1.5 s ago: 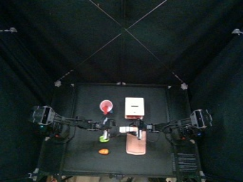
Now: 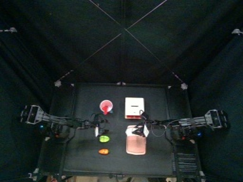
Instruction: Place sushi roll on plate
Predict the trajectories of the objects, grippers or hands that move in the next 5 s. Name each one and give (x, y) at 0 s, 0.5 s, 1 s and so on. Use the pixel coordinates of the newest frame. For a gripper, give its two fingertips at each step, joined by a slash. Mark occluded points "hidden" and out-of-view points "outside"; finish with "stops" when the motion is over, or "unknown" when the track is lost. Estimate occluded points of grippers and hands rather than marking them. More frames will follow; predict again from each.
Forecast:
white sushi roll: (131, 132) (136, 128) (139, 126) (141, 126) (141, 127) (141, 130) (142, 138) (139, 137) (139, 137) (137, 139) (137, 139)
robot's right gripper: (132, 132)/(134, 127) (136, 128)/(138, 124) (139, 124)/(143, 120) (140, 128)/(144, 124) (140, 130)/(145, 126) (138, 133)/(144, 130) (137, 137)/(144, 135) (135, 139)/(142, 138) (135, 138)/(142, 137) (133, 138)/(141, 138) (133, 139)/(140, 138)

